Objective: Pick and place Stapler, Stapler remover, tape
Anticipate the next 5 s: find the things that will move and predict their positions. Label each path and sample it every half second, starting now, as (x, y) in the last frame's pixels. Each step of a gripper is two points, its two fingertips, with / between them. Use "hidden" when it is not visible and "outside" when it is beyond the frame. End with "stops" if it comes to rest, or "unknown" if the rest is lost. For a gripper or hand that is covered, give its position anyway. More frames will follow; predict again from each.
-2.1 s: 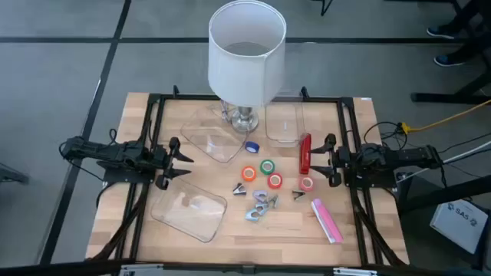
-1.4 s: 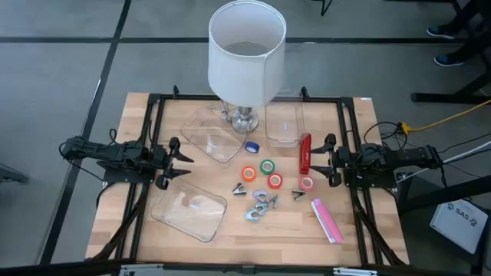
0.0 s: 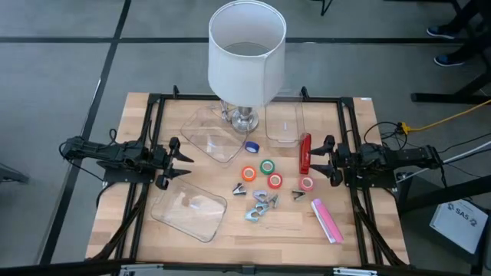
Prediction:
pink stapler: (327, 221) (327, 221) (327, 221) (327, 221) (327, 221) (327, 221) (327, 221) (327, 221) (326, 222) (315, 220) (296, 214)
robot's right gripper: (309, 166)/(307, 153) (307, 165)/(306, 151) (295, 166)/(295, 151) (295, 183)/(297, 172) (310, 212)/(316, 203) (321, 218)/(330, 208) (319, 219)/(329, 210) (323, 224)/(331, 216) (324, 223)/(329, 218) (311, 220)/(315, 215) (292, 215)/(296, 211)

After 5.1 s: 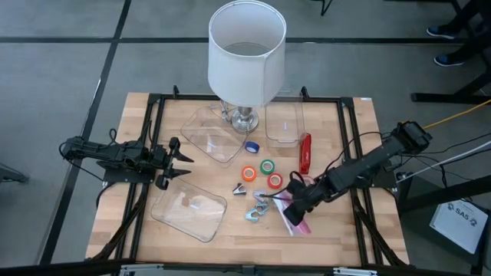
pink stapler: (292, 213) (275, 203) (278, 171) (289, 136) (294, 117) (296, 110) (296, 107) (296, 116) (295, 120) (293, 123) (291, 125)
robot's right gripper: (288, 215)/(292, 211) (273, 204)/(276, 200) (273, 170)/(275, 166) (289, 137)/(293, 134) (296, 114)/(302, 112) (294, 109)/(300, 108) (296, 105)/(302, 104) (295, 116)/(301, 115) (291, 123)/(298, 121) (290, 123)/(298, 121) (285, 116)/(292, 113)

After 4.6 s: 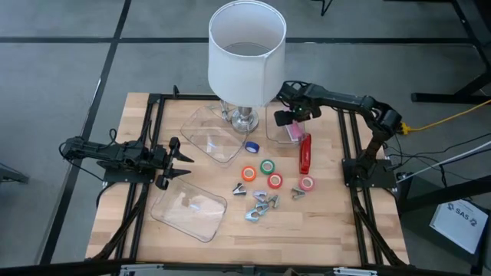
robot's right gripper: (289, 122)/(297, 120) (283, 116)/(290, 112) (285, 116)/(292, 111) (301, 107)/(309, 104) (310, 127)/(317, 126) (304, 145)/(311, 144) (304, 154)/(312, 152) (303, 157)/(311, 154) stops

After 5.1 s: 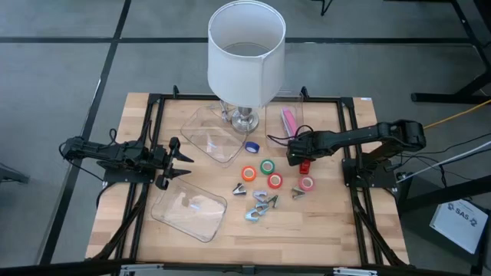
red stapler: (305, 153) (308, 157) (308, 159) (304, 153) (296, 140) (291, 125) (281, 111) (273, 111) (270, 112) (274, 118) (282, 123)
robot's right gripper: (301, 156)/(311, 153) (307, 161)/(313, 159) (310, 164)/(316, 161) (304, 156)/(310, 153) (296, 145)/(302, 143) (290, 130)/(295, 128) (279, 113)/(285, 111) (270, 114)/(276, 112) (268, 115)/(273, 114) (273, 123)/(278, 121) (282, 127)/(288, 126)

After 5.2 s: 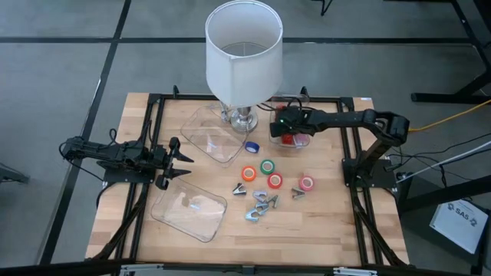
pink stapler: (297, 127) (299, 127) (299, 127) (297, 127) (297, 127) (297, 127) (299, 127) (304, 123) (308, 120) stops
red stapler: (284, 125) (284, 126) (283, 127) (283, 127) (283, 127) (283, 127) (284, 127) (290, 127) (295, 126) stops
small clear plastic container: (289, 122) (292, 122) (292, 122) (291, 122) (291, 122) (291, 122) (293, 122) (298, 120) (303, 119) stops
robot's right gripper: (282, 128)/(289, 127) (280, 128)/(291, 125) (279, 124)/(289, 121) (266, 134)/(271, 131) (264, 148)/(264, 148) (275, 152)/(275, 152) (291, 146)/(291, 146) (320, 136)/(320, 136) (304, 143)/(304, 143) (266, 159)/(266, 158) (257, 169)/(257, 165)

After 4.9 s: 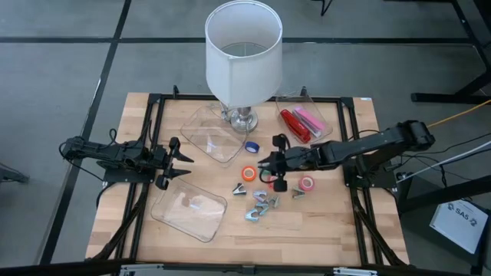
large clear plastic container: (215, 133) (215, 133) (215, 133) (215, 133) (214, 133) (213, 133) (213, 133) (213, 132) (212, 131) (212, 122) (216, 135)
robot's right gripper: (258, 167)/(258, 164) (254, 171)/(253, 166) (246, 161)/(245, 156) (239, 163)/(235, 154) (237, 150)/(235, 143) (236, 152)/(234, 149) (236, 149)/(235, 146) (237, 148)/(235, 144) (236, 147)/(234, 143) (229, 146)/(229, 145) (235, 162)/(234, 161)

